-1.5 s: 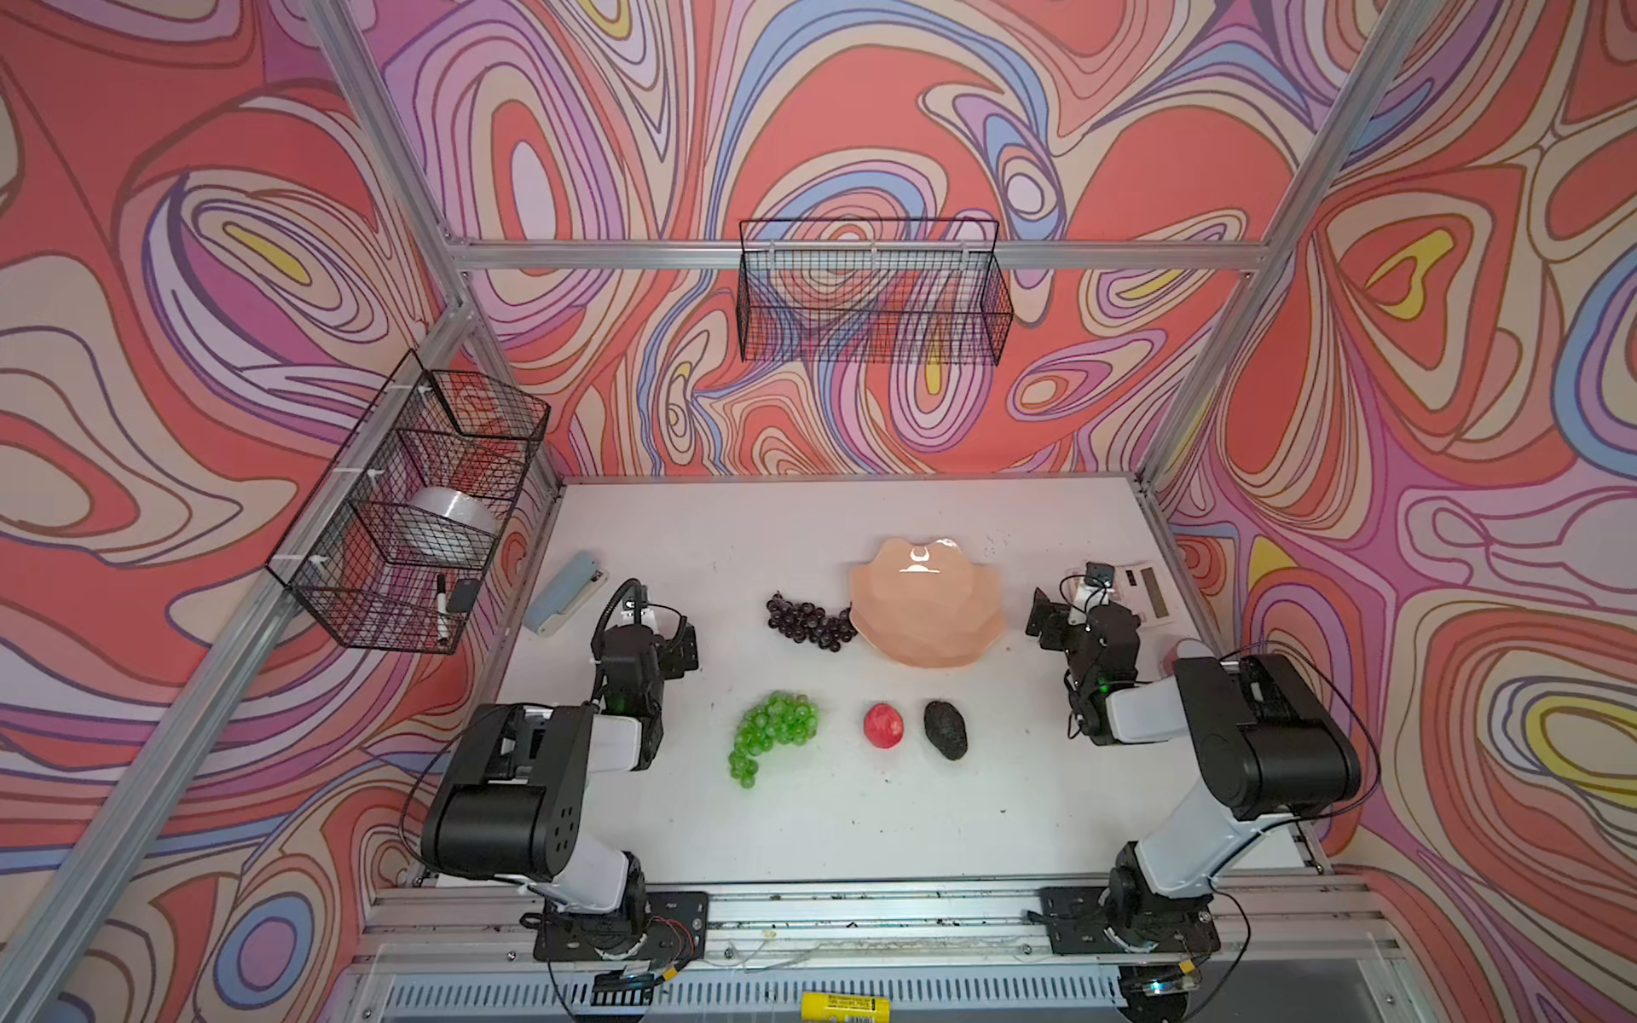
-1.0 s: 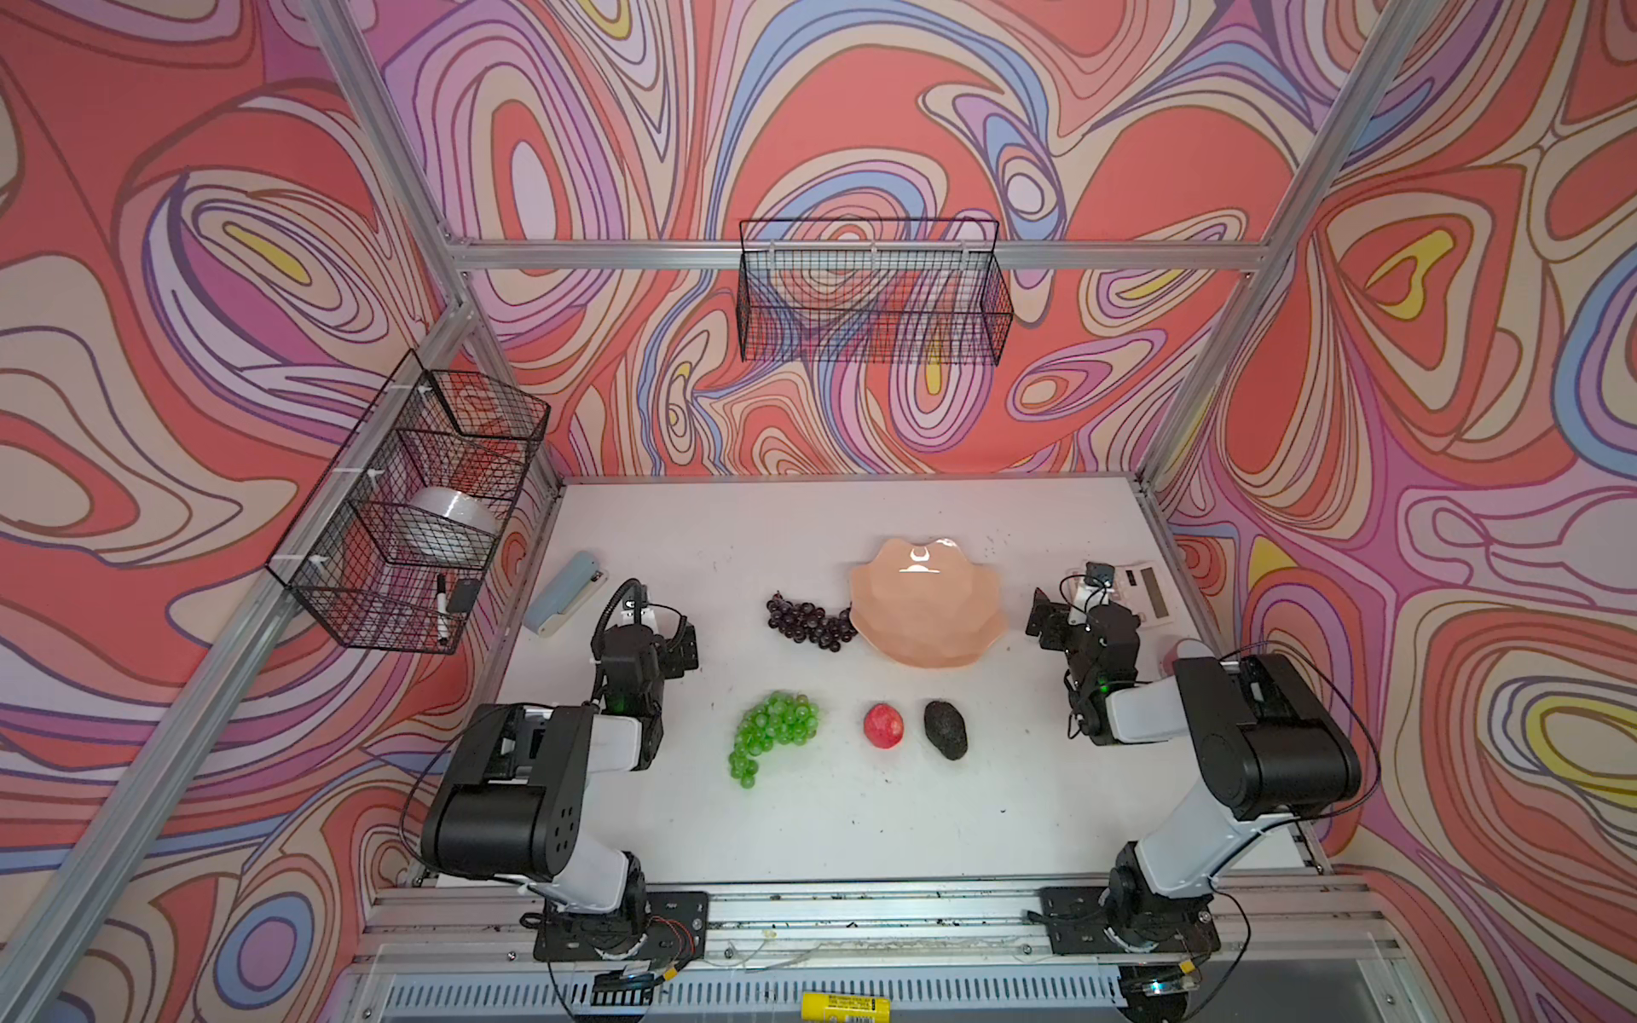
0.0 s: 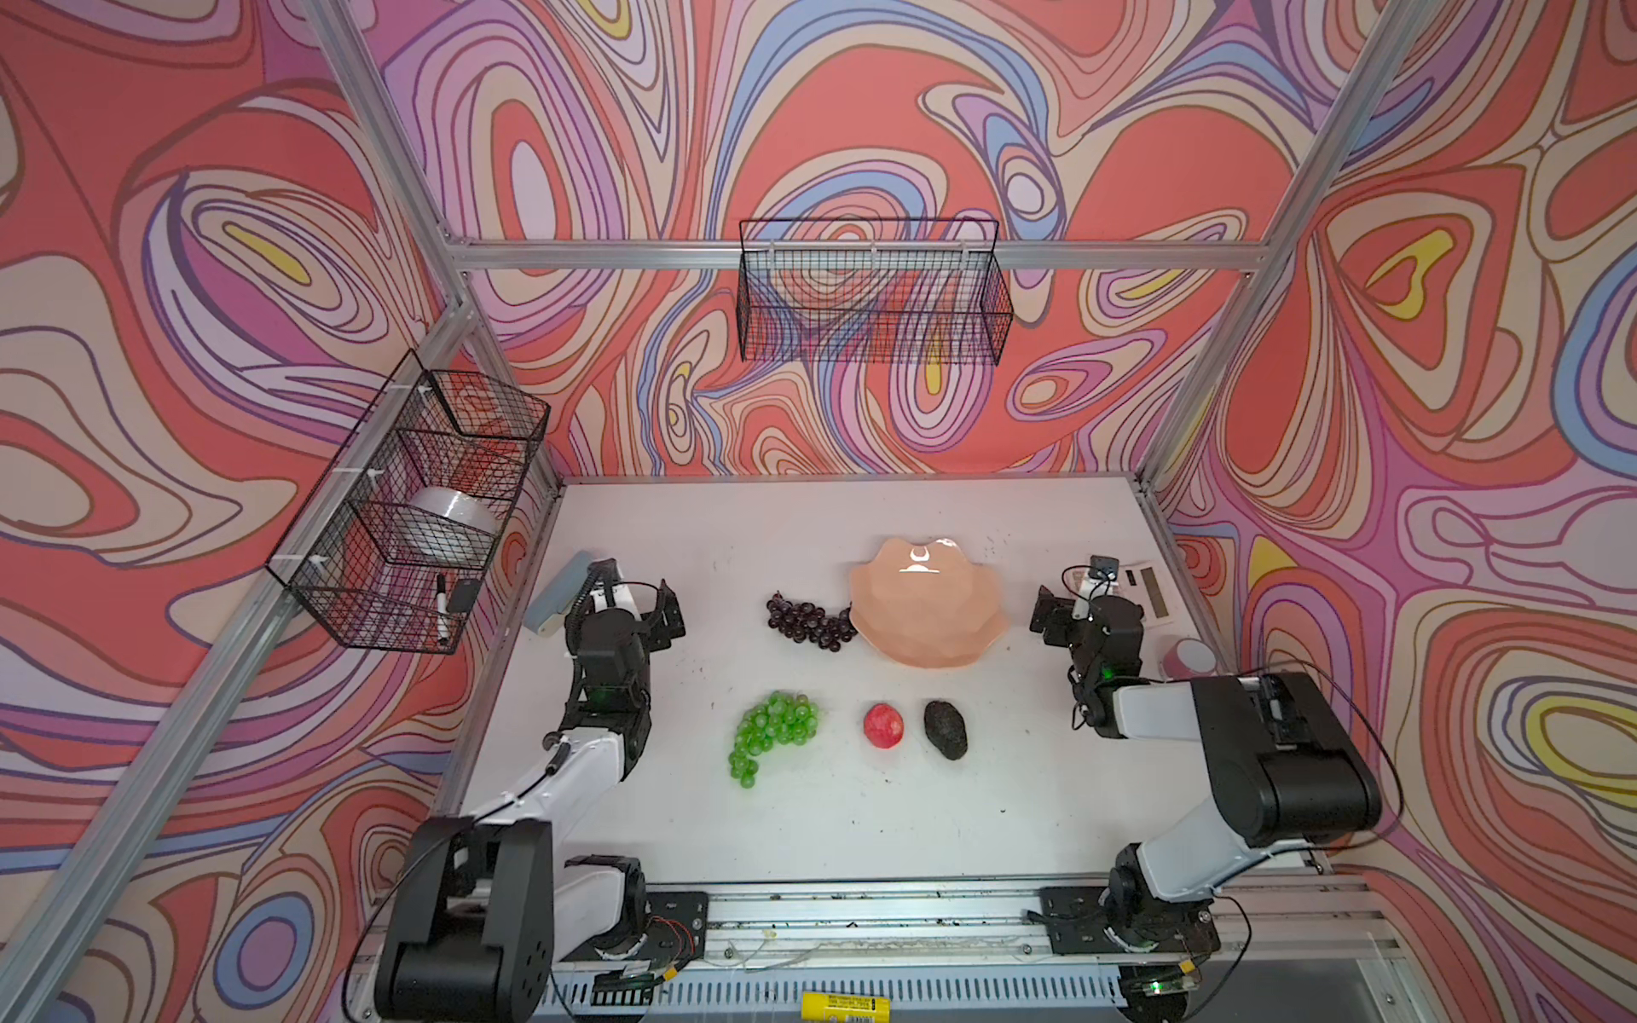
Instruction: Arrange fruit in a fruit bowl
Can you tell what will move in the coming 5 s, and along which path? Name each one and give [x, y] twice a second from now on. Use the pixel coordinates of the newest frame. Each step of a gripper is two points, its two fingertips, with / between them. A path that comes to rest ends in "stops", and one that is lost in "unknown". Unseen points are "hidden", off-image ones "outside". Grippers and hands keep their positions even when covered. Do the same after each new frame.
dark avocado: [946, 729] [946, 729] [946, 729] [946, 729] hidden [947, 729] [952, 728] [957, 694] [936, 626] [920, 610] [916, 604]
robot's left gripper: [597, 597]/[663, 584] [590, 561]/[651, 536] [601, 579]/[660, 551] [607, 583]/[666, 554] [609, 586]/[666, 555] [609, 587]/[665, 555] [607, 590]/[663, 557] [601, 589]/[659, 556] [601, 588]/[657, 555] [613, 597]/[667, 564] [615, 604]/[669, 571]
robot's right gripper: [1041, 588]/[1099, 596] [1040, 504]/[1088, 532] [989, 554]/[1047, 564] [929, 686]/[985, 678] [921, 735]/[972, 729] [917, 724]/[962, 719] [930, 724]/[959, 721] [939, 682]/[968, 676] [900, 609]/[927, 601] stops

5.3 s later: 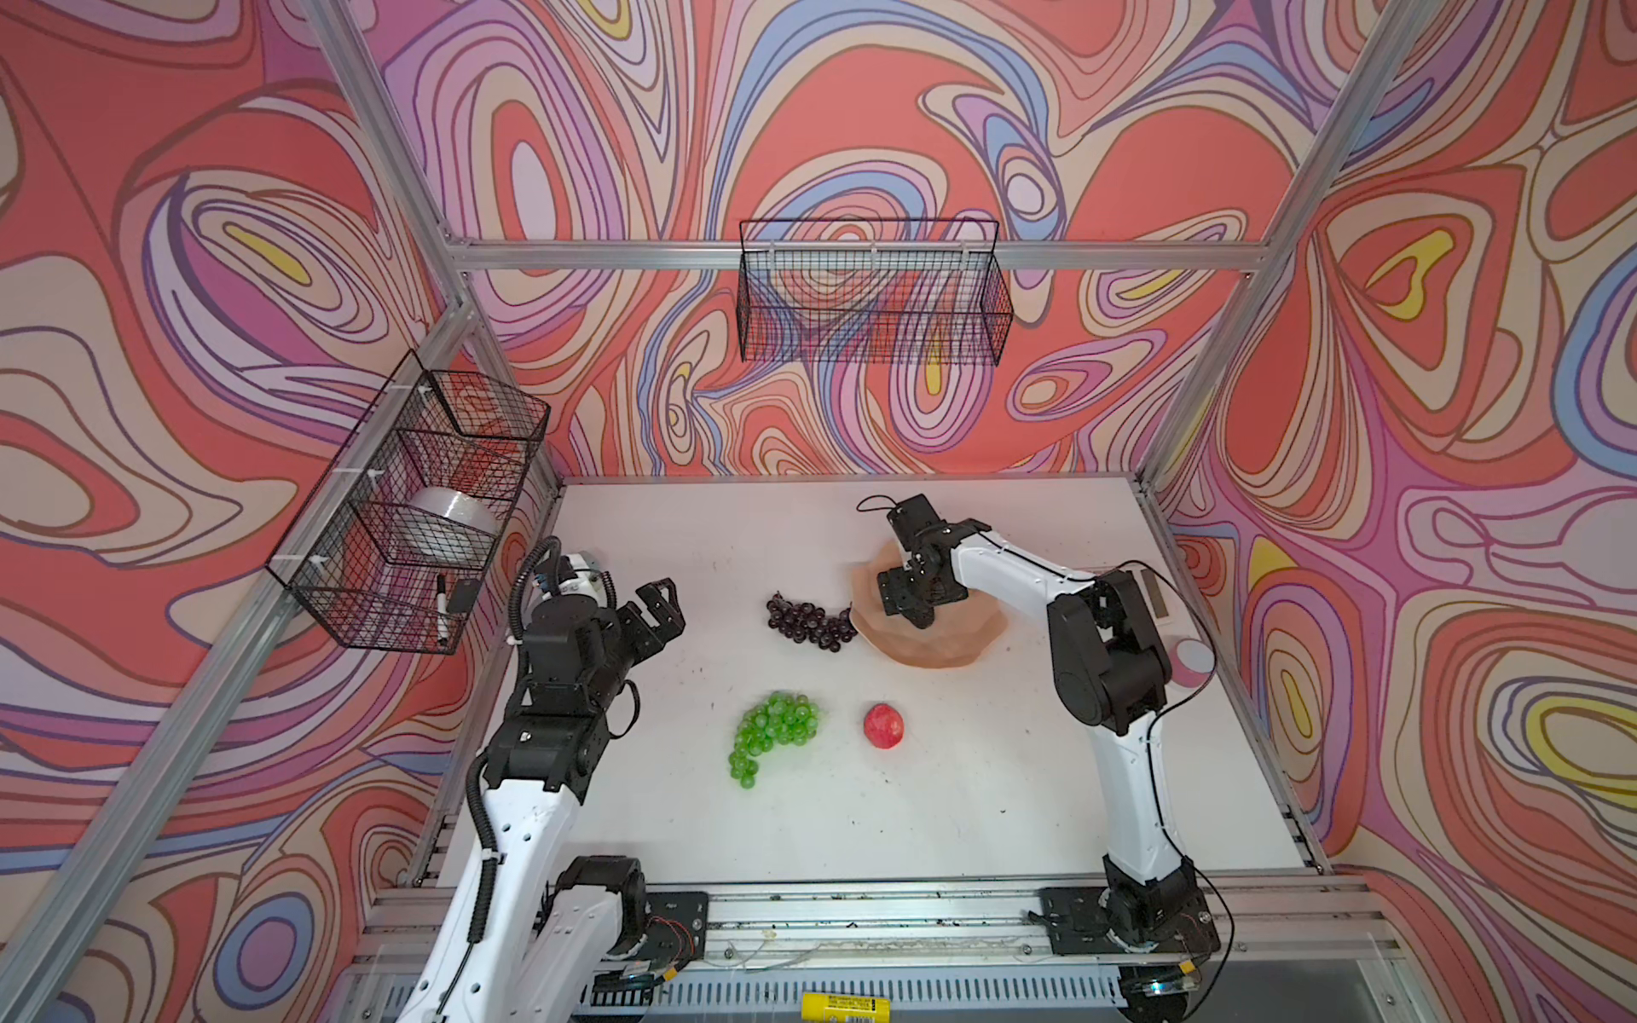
robot's left gripper: [614, 616]/[670, 584] [710, 647]/[766, 646] [706, 707]/[769, 715] [681, 687]/[752, 691] [643, 685]/[717, 675] stops
robot's right gripper: [889, 603]/[936, 593] [903, 543]/[959, 539] [945, 559]/[1004, 562] [873, 697]/[934, 680] [862, 754]/[920, 740] [862, 748]/[913, 736] [867, 734]/[911, 724] [865, 728]/[907, 719] [872, 726]/[903, 718] [873, 654]/[905, 647] [936, 606]/[967, 605]

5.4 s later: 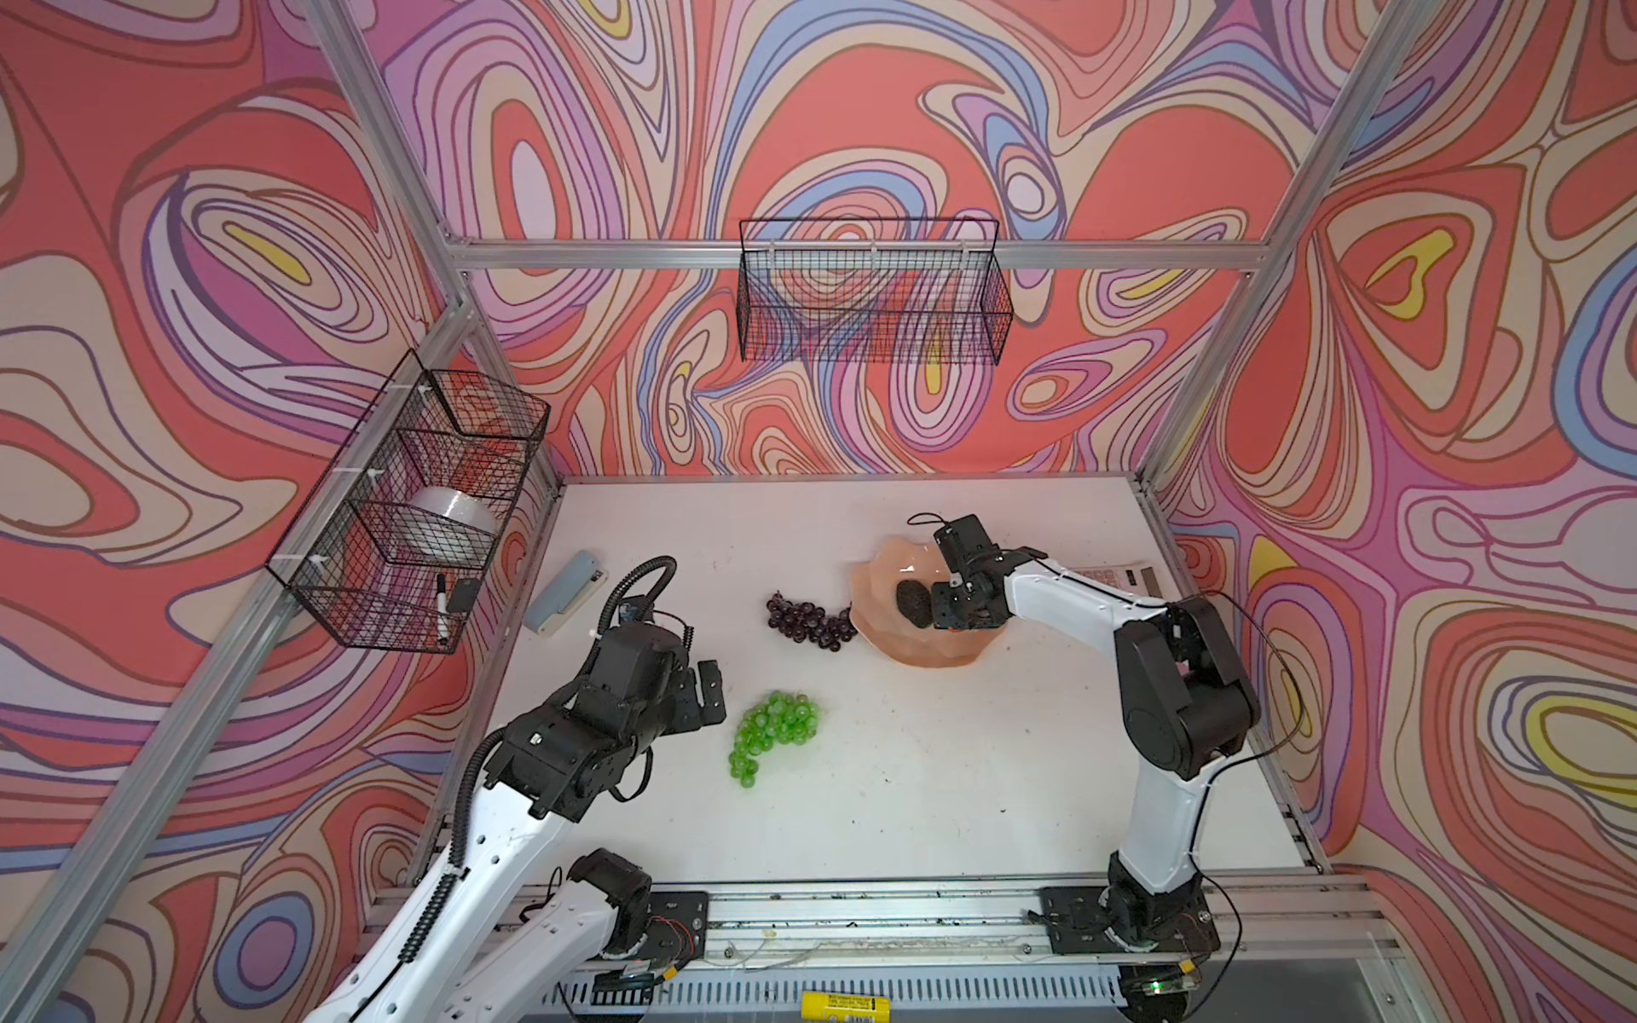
green grape bunch: [770, 731] [770, 731] [770, 731] [770, 731] [770, 731] [771, 732] [778, 734] [793, 720] [812, 694] [862, 645] [911, 596]
robot's left gripper: [644, 689]/[717, 677] [649, 690]/[721, 679] [681, 712]/[744, 708] [724, 750]/[781, 758] [730, 726]/[795, 751] [740, 719]/[800, 743] [749, 737]/[799, 754] [767, 751]/[784, 757] [796, 694]/[802, 696] [842, 625]/[848, 627] [904, 584]/[909, 586]
robot's right gripper: [939, 615]/[968, 615] [929, 605]/[972, 604] [933, 552]/[987, 554] [933, 545]/[990, 548] [952, 546]/[1012, 549] [974, 536]/[1037, 540] [981, 536]/[1044, 539] [980, 534]/[1043, 538] [981, 533]/[1044, 538] [990, 537]/[1054, 544] [1010, 538]/[1075, 547]

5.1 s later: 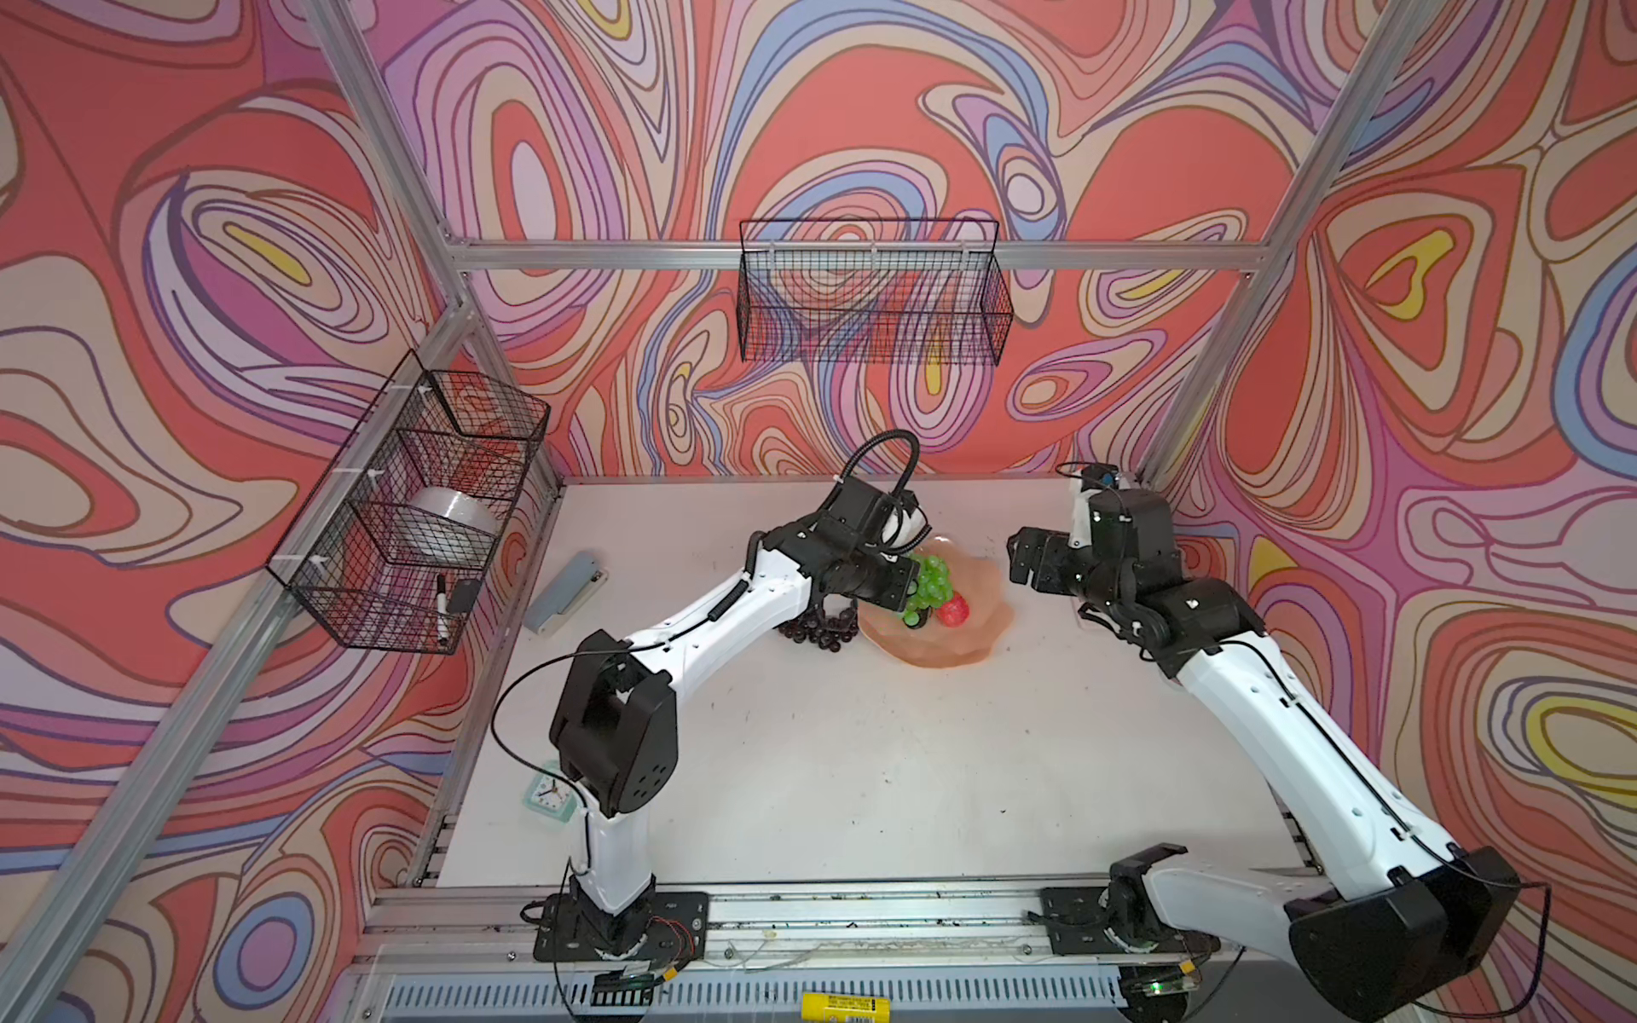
green grape bunch: [921, 586] [921, 611] [928, 623] stops
dark purple grape bunch: [811, 621] [811, 621] [811, 621] [811, 621] [811, 621] [813, 623] [816, 626] [807, 620] [810, 575] [867, 552] [891, 572]
robot's left gripper: [911, 587]/[916, 588] [902, 611]/[916, 616] [879, 607]/[927, 621] [818, 561]/[879, 565] [755, 609]/[816, 613] [770, 615]/[828, 614] [777, 629]/[817, 625] [779, 620]/[796, 619] [789, 572]/[801, 572] [860, 530]/[873, 530] [884, 566]/[905, 566]

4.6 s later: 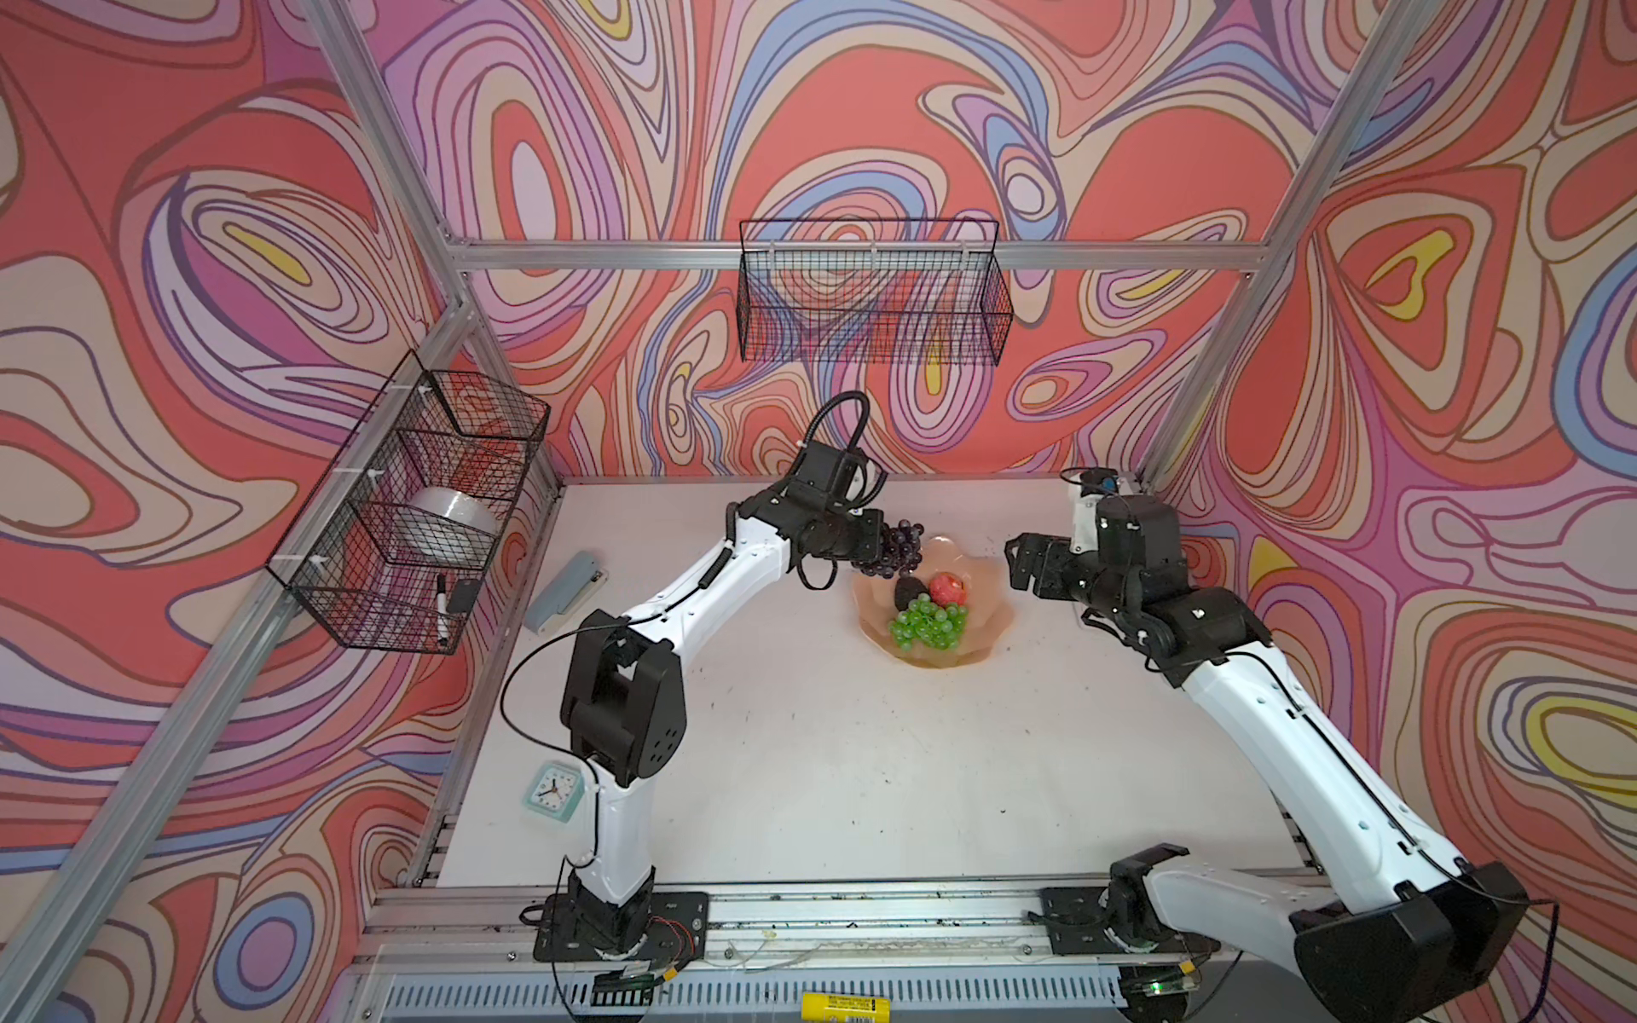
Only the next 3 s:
dark purple grape bunch: [885, 547] [893, 581] stops
robot's left gripper: [877, 541]/[889, 541] [878, 563]/[915, 564] [867, 568]/[921, 569] [828, 501]/[889, 516] [657, 608]/[726, 616] [609, 641]/[674, 634] [611, 628]/[673, 620]
robot's right gripper: [1008, 546]/[1071, 553] [1008, 550]/[1072, 557] [1010, 550]/[1074, 556] [1022, 551]/[1088, 558] [1039, 598]/[1102, 607] [1033, 593]/[1092, 599] [1035, 588]/[1094, 595]

